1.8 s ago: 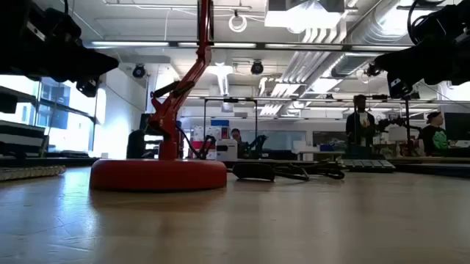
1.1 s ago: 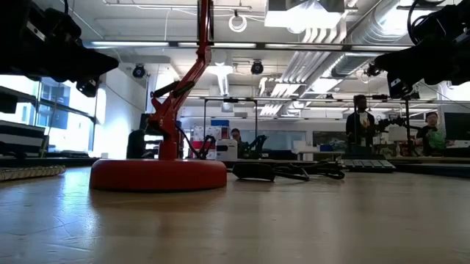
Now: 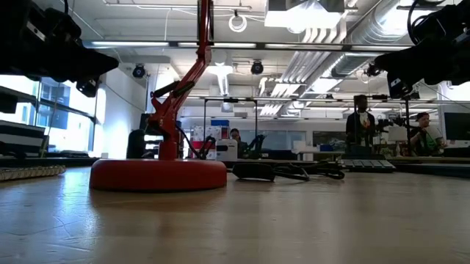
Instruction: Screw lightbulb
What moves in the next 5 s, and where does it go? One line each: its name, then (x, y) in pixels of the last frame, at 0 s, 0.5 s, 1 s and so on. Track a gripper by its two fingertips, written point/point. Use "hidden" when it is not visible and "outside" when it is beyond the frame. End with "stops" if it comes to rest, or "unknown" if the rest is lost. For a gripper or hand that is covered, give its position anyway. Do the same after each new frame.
left gripper: (117, 61)/(117, 65) (117, 61)/(117, 65) (117, 61)/(117, 65) (117, 61)/(117, 65) (117, 61)/(117, 65) (117, 61)/(117, 65) (117, 61)/(117, 65) (117, 61)/(117, 65) (117, 61)/(117, 65) (116, 33)/(116, 38) (115, 6)/(115, 11)

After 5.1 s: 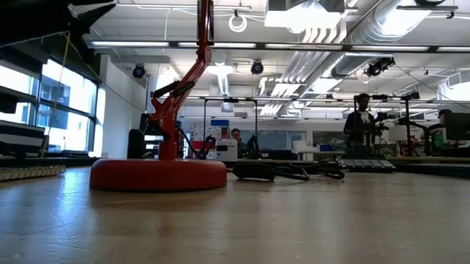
left gripper: (115, 0)/(115, 5) (123, 5)/(123, 19) (131, 9)/(131, 32) (132, 16)/(131, 40) (131, 23)/(130, 47) (131, 29)/(128, 53) (130, 30)/(128, 54) (130, 31)/(128, 55) stops

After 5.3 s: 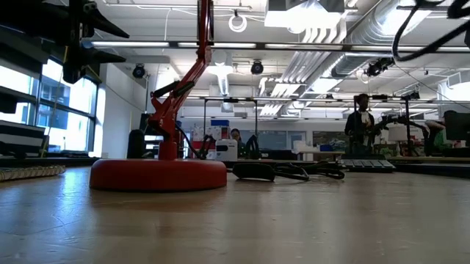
left gripper: (129, 37)/(126, 60) (127, 45)/(123, 67) (127, 45)/(123, 68) (138, 22)/(135, 43) (149, 0)/(147, 18) outside outside outside outside outside outside

